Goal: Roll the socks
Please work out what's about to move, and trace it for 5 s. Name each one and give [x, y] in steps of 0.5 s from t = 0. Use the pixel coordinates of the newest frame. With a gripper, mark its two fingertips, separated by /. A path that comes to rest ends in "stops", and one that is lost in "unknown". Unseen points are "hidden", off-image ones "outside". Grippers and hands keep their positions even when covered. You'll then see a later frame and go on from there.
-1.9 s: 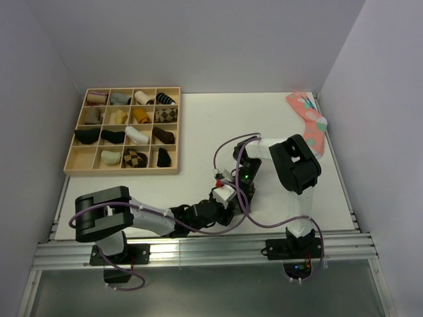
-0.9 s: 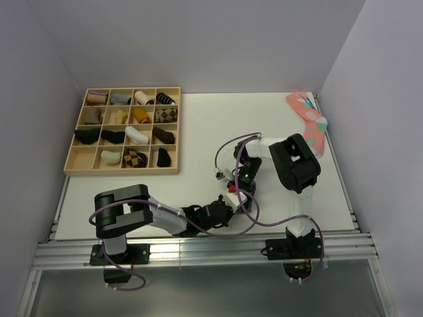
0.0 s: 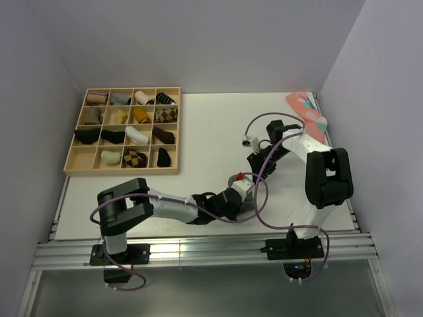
robot's right gripper: [254, 184]/[257, 180] [261, 186]/[264, 181] [257, 199]/[259, 192] [253, 208]/[253, 199] [247, 212]/[247, 203] [246, 213]/[246, 205] [248, 210]/[248, 200] [248, 214]/[248, 202] stops

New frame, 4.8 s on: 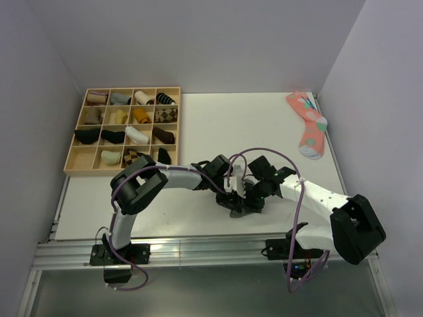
grey sock: [243, 198] [243, 198] [243, 199] [243, 199] [245, 201] [245, 201] [245, 201] [245, 201] [226, 189] [213, 184] [206, 188]
robot's left gripper: [240, 211]/[240, 211] [239, 211]/[239, 211] [239, 210]/[239, 210] [227, 207]/[232, 206] [230, 181]/[236, 180] [238, 181]/[243, 182] [240, 184]/[244, 186] [236, 186]/[236, 186] [216, 168]/[216, 168] [206, 163]/[206, 163] [196, 162]/[200, 161]
robot's right gripper: [246, 212]/[246, 202] [245, 213]/[244, 206] [246, 212]/[246, 209] [246, 211]/[246, 210] [249, 213]/[249, 212] [249, 213]/[249, 212] [249, 213]/[249, 212] [249, 213]/[249, 212] [233, 200]/[233, 199] [215, 194]/[215, 194] [210, 199]/[210, 198]

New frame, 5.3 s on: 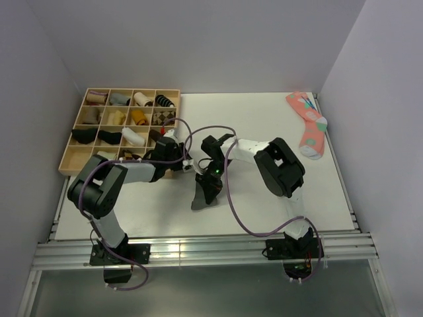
grey sock: [204, 193] [204, 197] [219, 189] [218, 192] [217, 193] [217, 193] [217, 193] [220, 193] [221, 192] [222, 194] [222, 197]
robot's left gripper: [188, 163]/[194, 162] [186, 165]/[193, 164] [198, 173]/[204, 173] [205, 182]/[209, 184] [213, 195]/[217, 198] [213, 197]/[214, 198] [216, 197]/[216, 197] [221, 196]/[221, 196] [221, 196]/[221, 196] [220, 197]/[220, 197] [220, 200]/[220, 200]
robot's right gripper: [208, 202]/[208, 202] [209, 205]/[209, 205] [223, 198]/[223, 197] [221, 200]/[221, 200] [219, 202]/[219, 202] [218, 203]/[219, 202] [217, 198]/[220, 195] [228, 180]/[231, 176] [233, 182]/[235, 177] [232, 205]/[232, 197] [229, 208]/[229, 200]

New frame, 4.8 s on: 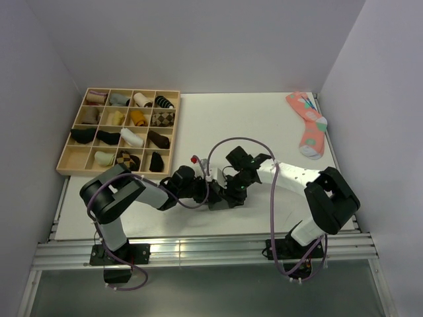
robot's left gripper: [220, 200]/[220, 200] [221, 201]/[221, 201] [222, 201]/[222, 201] [222, 201]/[222, 201] [212, 200]/[214, 199] [201, 197]/[205, 196] [201, 200]/[205, 202] [211, 201]/[215, 204] [216, 202]/[220, 205] [220, 200]/[223, 202] [223, 199]/[223, 199]
robot's right gripper: [230, 207]/[230, 199] [229, 208]/[229, 200] [229, 212]/[229, 203] [228, 210]/[228, 206] [220, 211]/[220, 208] [225, 212]/[226, 211] [226, 213]/[227, 212] [227, 213]/[228, 213] [229, 213]/[229, 213] [230, 214]/[230, 213] [231, 209]/[233, 207]

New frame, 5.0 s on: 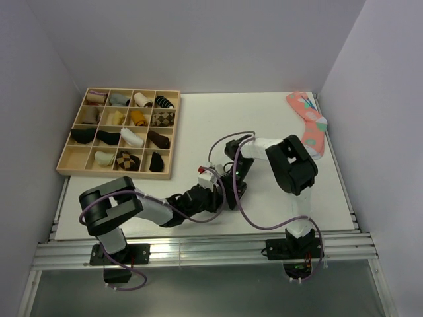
grey sock: [226, 197] [229, 196] [229, 198] [229, 200] [229, 203] [229, 203] [229, 204] [227, 205] [223, 204] stops
robot's left gripper: [224, 199]/[224, 199] [225, 199]/[225, 199] [223, 200]/[223, 200] [224, 202]/[224, 202] [227, 204]/[227, 204] [227, 205]/[227, 205] [227, 205]/[227, 205] [224, 206]/[224, 206] [218, 206]/[218, 206] [215, 206]/[215, 206] [204, 207]/[208, 207]
robot's right gripper: [231, 208]/[233, 206] [233, 193]/[236, 189] [239, 198]/[240, 193] [237, 207]/[237, 199] [235, 214]/[234, 205] [234, 216]/[233, 207] [234, 216]/[233, 208] [233, 213]/[233, 209] [229, 210]/[228, 208] [226, 210]/[226, 208] [223, 209]/[223, 207]

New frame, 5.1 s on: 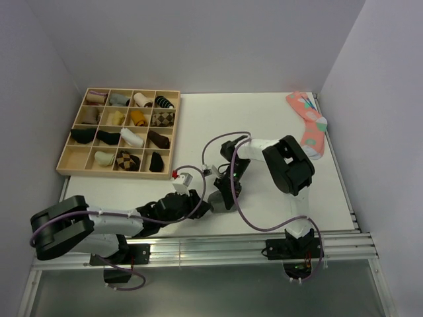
grey sock: [221, 202] [224, 202] [225, 203] [225, 204] [225, 204] [227, 205] stops
robot's left gripper: [205, 204]/[210, 205] [211, 201]/[216, 204] [219, 200]/[224, 203] [222, 203]/[225, 205] [225, 206]/[225, 206] [225, 207]/[225, 207] stops
robot's right gripper: [228, 208]/[228, 207] [230, 209]/[230, 208] [230, 211]/[231, 210] [231, 211]/[231, 210] [230, 212]/[232, 209] [231, 196]/[232, 192] [241, 200]/[241, 193] [241, 208]/[240, 199] [237, 212]/[236, 202] [236, 219]/[234, 209] [234, 220]/[232, 211]

